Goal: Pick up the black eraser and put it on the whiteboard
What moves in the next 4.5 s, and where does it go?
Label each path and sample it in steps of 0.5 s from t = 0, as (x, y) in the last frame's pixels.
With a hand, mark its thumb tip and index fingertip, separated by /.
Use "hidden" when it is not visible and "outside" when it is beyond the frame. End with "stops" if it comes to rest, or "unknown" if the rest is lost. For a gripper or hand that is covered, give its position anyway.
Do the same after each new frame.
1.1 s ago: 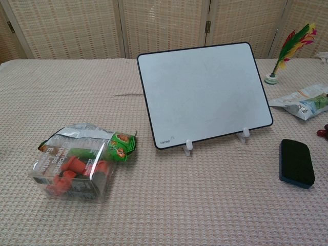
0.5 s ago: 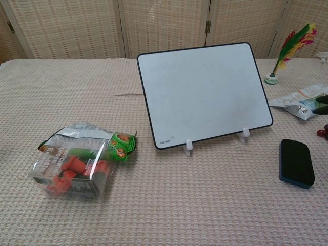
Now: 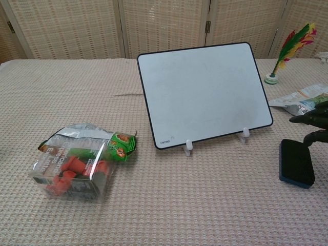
black eraser: (297, 163) (297, 163) (297, 163) (295, 159) (286, 126) (242, 93) (230, 79) (225, 79) stops
five-fingered robot hand: (327, 169)/(306, 145) (327, 171)/(283, 145) (316, 176)/(275, 151) (311, 169)/(278, 148) (301, 137)/(275, 111) (253, 105)/(234, 78) (240, 91)/(224, 66) (235, 92)/(215, 60) (254, 100)/(229, 47) (282, 108)/(260, 45)

